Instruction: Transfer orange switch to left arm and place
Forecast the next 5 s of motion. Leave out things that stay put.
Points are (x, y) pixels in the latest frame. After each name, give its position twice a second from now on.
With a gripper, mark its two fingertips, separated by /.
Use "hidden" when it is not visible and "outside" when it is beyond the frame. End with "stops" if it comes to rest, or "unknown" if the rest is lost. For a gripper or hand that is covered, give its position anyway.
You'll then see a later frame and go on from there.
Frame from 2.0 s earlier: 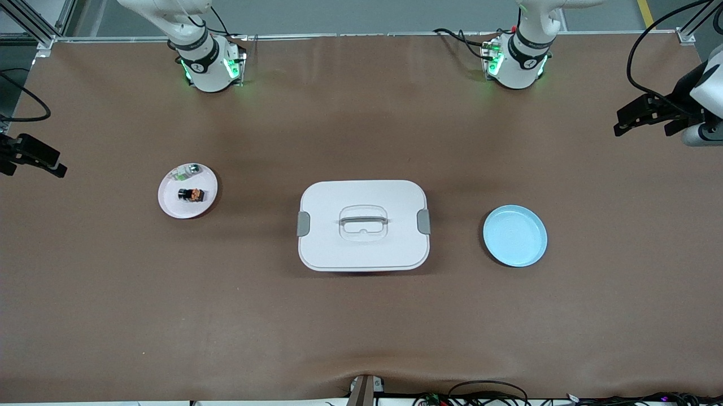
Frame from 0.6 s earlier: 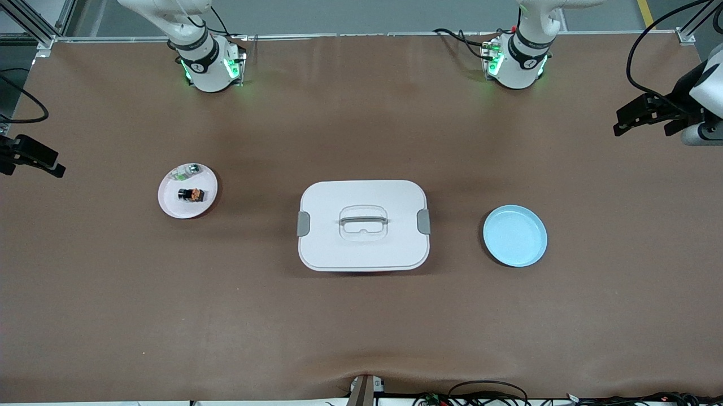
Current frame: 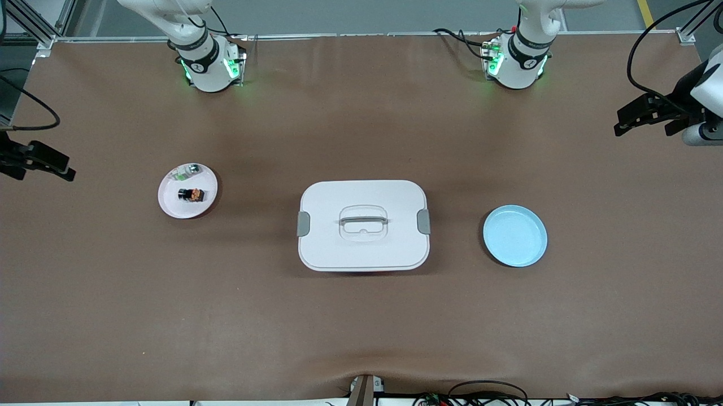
robot's right gripper: (25, 176)/(71, 177) (70, 184)/(109, 185) (103, 185)/(138, 186) (133, 184)/(165, 185) (157, 189)/(188, 189) (169, 196)/(198, 195) (173, 199)/(201, 197) (171, 199)/(199, 198) (171, 196)/(199, 196) (175, 197)/(197, 196) (171, 196)/(192, 197)

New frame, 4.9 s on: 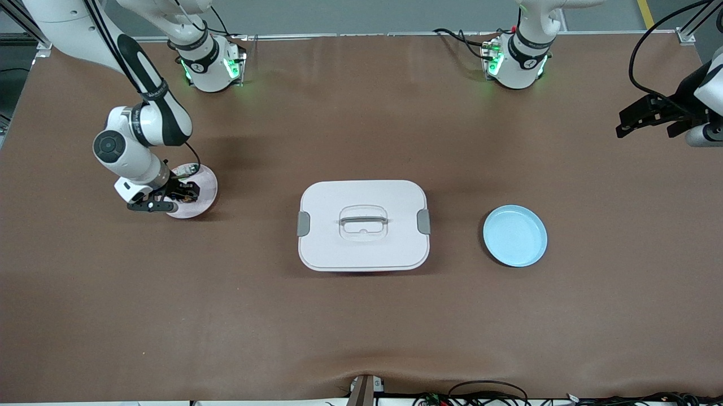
orange and black switch: (188, 194) (175, 193) (177, 193) (199, 186) (246, 178) (292, 167) (337, 154) (364, 155) (370, 167) (374, 173) (377, 174)
robot's left gripper: (619, 134)/(666, 134) (619, 134)/(666, 134) (613, 132)/(659, 133) (569, 118)/(603, 128) (525, 129)/(552, 138) (441, 139)/(468, 146) (395, 156)/(420, 159) (377, 159)/(401, 160) (370, 169)/(394, 168) (364, 165)/(388, 165) (363, 166)/(379, 166)
robot's right gripper: (172, 197)/(193, 197) (161, 192)/(182, 196) (164, 186)/(184, 196) (183, 178)/(200, 194) (241, 163)/(256, 185) (287, 152)/(301, 179) (331, 129)/(345, 157) (366, 140)/(376, 170) (370, 149)/(379, 179) stops

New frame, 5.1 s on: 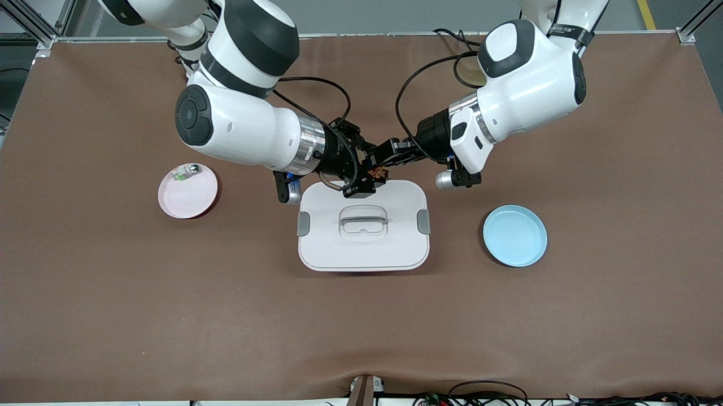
orange and black switch: (377, 174) (377, 174) (381, 174) (404, 169) (464, 166) (527, 165) (557, 172) (549, 193) (537, 204) (529, 216) (523, 225)
robot's left gripper: (363, 166)/(376, 166) (364, 166)/(374, 167) (366, 168)/(376, 168) (390, 159)/(402, 158) (449, 154)/(461, 151) (517, 161)/(527, 154) (556, 176)/(561, 165) (551, 201)/(551, 190) (539, 211)/(537, 200) (531, 224)/(529, 213) (523, 233)/(521, 222)
robot's right gripper: (375, 151)/(383, 181) (375, 150)/(383, 182) (371, 148)/(381, 190) (328, 159)/(344, 199) (240, 168)/(266, 197) (161, 186)/(202, 192) (72, 187)/(119, 183) (49, 178)/(96, 177) (54, 159)/(99, 159) (44, 160)/(88, 161) (37, 159)/(81, 161)

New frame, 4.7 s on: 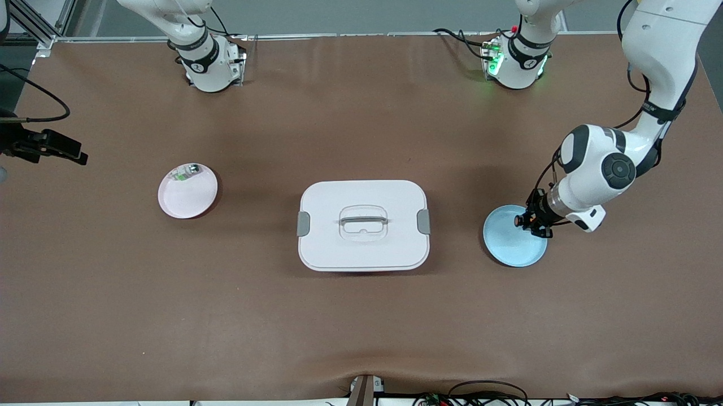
robot's left gripper: (526, 229)/(524, 218) (522, 235)/(520, 224) (520, 235)/(518, 225) (521, 236)/(519, 226) (523, 244)/(520, 219) (529, 251)/(524, 223) (531, 253)/(525, 224) (531, 247)/(533, 219) (524, 221)/(549, 210) (556, 206)/(588, 201) (596, 194)/(634, 188)
robot's right gripper: (40, 159)/(84, 160) (34, 160)/(79, 162) (31, 161)/(75, 163) stops

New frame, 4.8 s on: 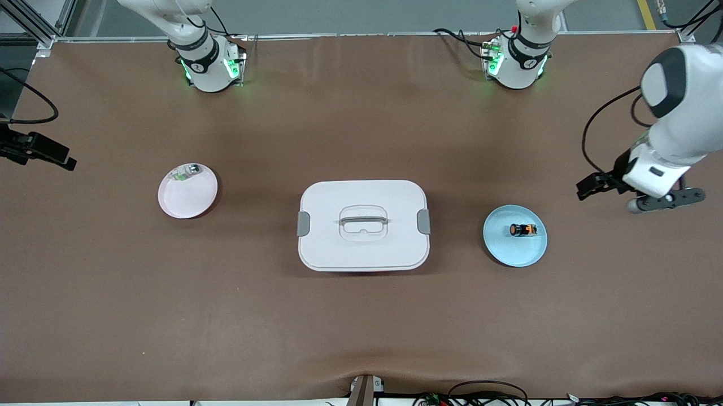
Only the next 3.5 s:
robot's left gripper: (581, 197)/(617, 191) (609, 188)/(650, 182) (618, 182)/(661, 175) (613, 182)/(656, 176) (612, 182)/(655, 176) (614, 182)/(657, 176) (612, 180)/(655, 174) (623, 168)/(669, 164)

